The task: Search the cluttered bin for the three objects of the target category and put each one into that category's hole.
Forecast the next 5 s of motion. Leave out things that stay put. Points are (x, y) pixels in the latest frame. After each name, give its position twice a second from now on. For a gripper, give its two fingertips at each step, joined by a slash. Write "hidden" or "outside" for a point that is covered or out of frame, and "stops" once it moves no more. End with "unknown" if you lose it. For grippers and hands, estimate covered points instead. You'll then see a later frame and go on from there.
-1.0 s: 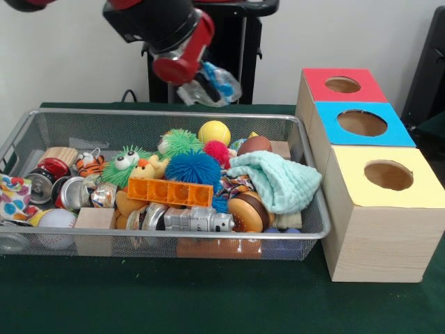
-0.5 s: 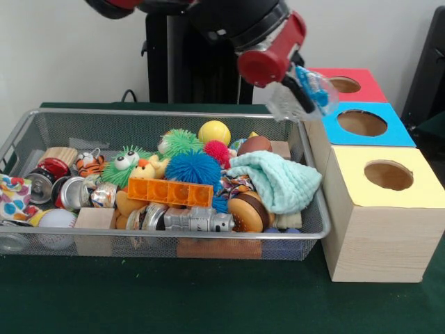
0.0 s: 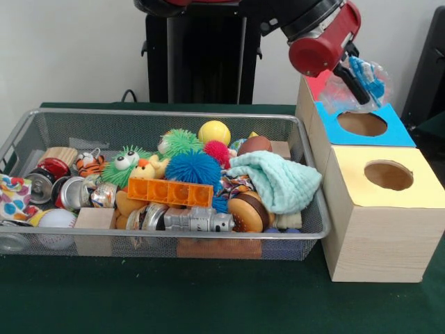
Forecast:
crushed clear plastic bottle with blue label: (356, 86) (359, 83) (362, 94) (371, 103) (381, 93) (396, 94) (397, 94) (381, 97) (370, 98) (376, 97) (383, 97)
gripper: (372, 94)/(370, 96) (371, 87)/(369, 89) (377, 104)/(376, 106) (385, 107)/(383, 110) (394, 96)/(393, 99) (408, 97)/(407, 99) (410, 97)/(408, 99) (393, 100)/(392, 102) (379, 101)/(378, 103) (390, 98)/(389, 101) (396, 98)/(394, 101)

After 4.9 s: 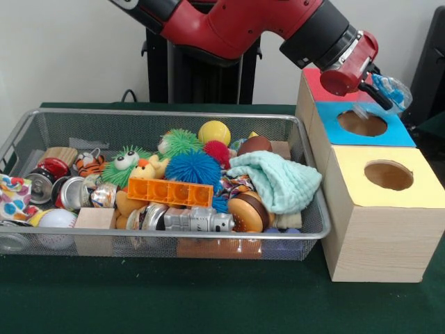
crushed clear plastic bottle with blue label: (383, 97) (381, 96) (373, 90) (371, 88) (375, 94) (378, 108) (380, 115) (380, 115) (364, 116) hidden hidden
gripper: (396, 99)/(394, 101) (392, 98)/(391, 100) (385, 91)/(384, 93) (383, 86)/(382, 88) (388, 90)/(387, 92) (393, 113)/(391, 115) (394, 115)/(393, 117) (393, 114)/(391, 117) (376, 119)/(375, 122) (376, 113)/(371, 132) (369, 111)/(365, 129)

